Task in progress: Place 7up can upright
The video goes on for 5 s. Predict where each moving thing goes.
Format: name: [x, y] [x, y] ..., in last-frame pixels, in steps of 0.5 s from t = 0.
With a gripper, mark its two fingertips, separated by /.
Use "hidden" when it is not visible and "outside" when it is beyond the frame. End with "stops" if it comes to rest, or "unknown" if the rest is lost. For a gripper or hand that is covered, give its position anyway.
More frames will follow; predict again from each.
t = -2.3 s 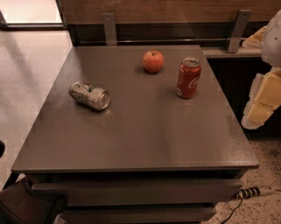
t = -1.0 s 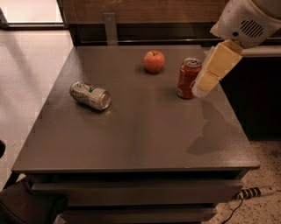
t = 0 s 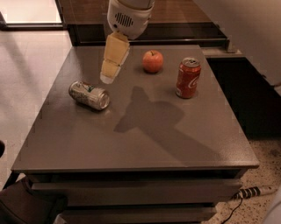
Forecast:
robot gripper with yellow fingers: [105, 81]/[137, 28] [103, 81]/[133, 28] [90, 77]/[122, 34] [84, 80]/[117, 41] [80, 89]/[115, 53] [77, 100]/[114, 67] [71, 107]/[110, 75] [76, 108]/[104, 83] [79, 108]/[99, 87] [81, 107]/[96, 89] [80, 107]/[95, 89]

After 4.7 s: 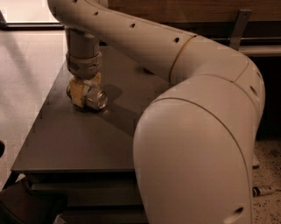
silver 7up can: [87, 95] [87, 95] [87, 95] [92, 81] [91, 76] [88, 77] [84, 78] [76, 84] [72, 85] stops
robot gripper with yellow fingers: [80, 107]/[95, 89] [80, 107]/[95, 89] [80, 107]/[95, 89] [83, 92]/[96, 76] [82, 87]/[93, 71] [77, 87]/[89, 71] [73, 87]/[84, 71] [63, 93]/[76, 75] [60, 93]/[72, 76] stops

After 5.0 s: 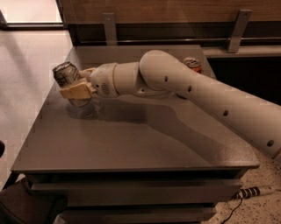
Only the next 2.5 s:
silver 7up can: [72, 84] [76, 90] [79, 93] [81, 95] [81, 94] [82, 92]
robot gripper with yellow fingers: [61, 92]/[72, 75] [64, 97]/[74, 79] [66, 101]/[77, 83] [68, 103]/[79, 85] [65, 110]/[90, 81] [62, 118]/[100, 77]

